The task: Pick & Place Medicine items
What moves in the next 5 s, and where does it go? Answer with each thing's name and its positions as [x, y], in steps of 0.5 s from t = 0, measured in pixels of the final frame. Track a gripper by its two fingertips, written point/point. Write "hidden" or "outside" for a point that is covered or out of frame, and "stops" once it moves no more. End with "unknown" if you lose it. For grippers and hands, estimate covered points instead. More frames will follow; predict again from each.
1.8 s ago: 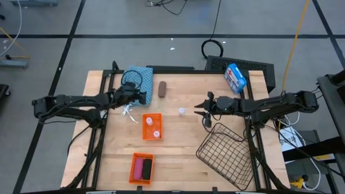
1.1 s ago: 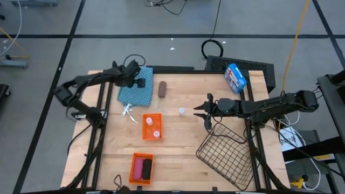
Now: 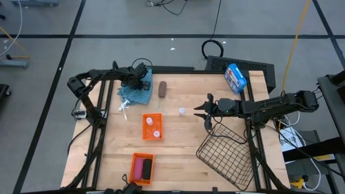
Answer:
blue patterned cloth gown: [135, 86] [133, 82] [134, 77] [153, 93] [161, 102] [163, 103] [163, 100] [163, 99] [164, 99] [170, 103] [191, 119]
robot's left gripper: [136, 92]/[137, 92] [133, 82]/[134, 82] [136, 76]/[137, 76] [154, 87]/[154, 88] [160, 105]/[160, 106] [159, 107]/[159, 108] [163, 103]/[162, 104] [163, 102]/[163, 103] [164, 102]/[163, 103] [160, 100]/[161, 105] [148, 89]/[150, 96]
robot's right gripper: [193, 113]/[194, 109] [193, 113]/[194, 109] [193, 113]/[193, 109] [191, 111]/[192, 107] [191, 111]/[191, 107] [191, 106]/[191, 101] [182, 108]/[180, 101] [174, 105]/[175, 97] [174, 103]/[174, 101] [179, 103]/[179, 103] [208, 121]/[208, 120]

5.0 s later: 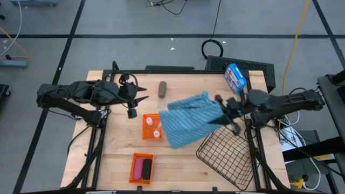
blue patterned cloth gown: [191, 119] [219, 136] [230, 144] [235, 157] [233, 161] [231, 161] [228, 157] [227, 154] stops
robot's left gripper: [148, 89]/[150, 96] [153, 89]/[154, 95] [157, 87]/[159, 93] [157, 82]/[159, 88] stops
robot's right gripper: [208, 121]/[208, 120] [236, 134]/[236, 133] [244, 142]/[244, 141] [248, 157]/[247, 157] [248, 162]/[247, 161] [243, 162]/[242, 161] [232, 148]/[231, 146] [228, 145]/[227, 140] [229, 138]/[226, 130] [227, 143]/[226, 142] [224, 140]/[224, 140]

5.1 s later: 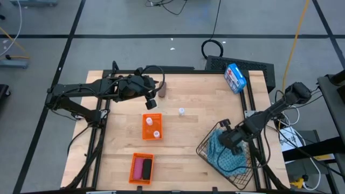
robot's left gripper: [159, 82]/[162, 88] [159, 82]/[162, 88] [159, 82]/[162, 88] [167, 90]/[169, 96] [169, 86]/[171, 92] [165, 84]/[168, 88] [170, 86]/[173, 90] [176, 103]/[179, 108] [177, 107]/[181, 116] [180, 108]/[183, 116] [182, 108]/[184, 114]
robot's right gripper: [223, 140]/[223, 140] [222, 141]/[222, 141] [218, 138]/[218, 138] [217, 112]/[217, 112] [213, 107]/[213, 107] stops

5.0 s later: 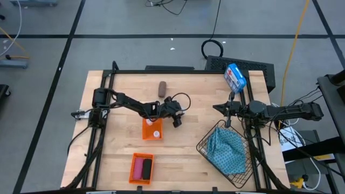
small white medicine bottle: [182, 112] [182, 112] [182, 111] [185, 109] [184, 110] [181, 113] [173, 116] stops
robot's left gripper: [182, 108]/[184, 114] [181, 109]/[184, 115] [182, 111]/[184, 115] [184, 108]/[185, 112] [189, 112]/[190, 117] [186, 114]/[187, 119] [173, 114]/[174, 119] [177, 114]/[178, 120] stops
robot's right gripper: [213, 106]/[213, 106] [213, 106]/[213, 106] [213, 106]/[213, 106] [213, 106]/[213, 106] [210, 106]/[210, 106] [207, 108]/[207, 108] [207, 106]/[207, 106] [194, 113]/[195, 105] [177, 120]/[176, 111] [173, 122]/[172, 114] [172, 119]/[172, 115]

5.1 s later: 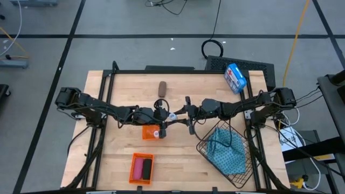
robot's left gripper: [177, 116]/[177, 122] [171, 115]/[173, 128] [170, 110]/[172, 123] [176, 114]/[175, 126] [175, 112]/[175, 124] [175, 111]/[175, 123] stops

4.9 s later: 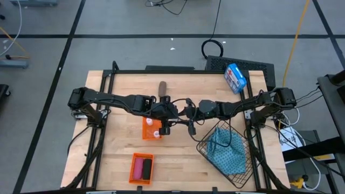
small white medicine bottle: [172, 117] [172, 117] hidden hidden hidden hidden hidden hidden [156, 126] stops
robot's left gripper: [175, 113]/[175, 121] [176, 115]/[176, 121] [165, 113]/[165, 118] [156, 118]/[156, 123] [156, 120]/[157, 125] [156, 120]/[157, 125] [156, 122]/[157, 126] [156, 119]/[158, 128] [160, 110]/[162, 121] [158, 86]/[166, 91] [159, 88]/[167, 91]
robot's right gripper: [175, 122]/[174, 117] [175, 122]/[174, 117] [178, 124]/[177, 113] [181, 122]/[180, 112] stops

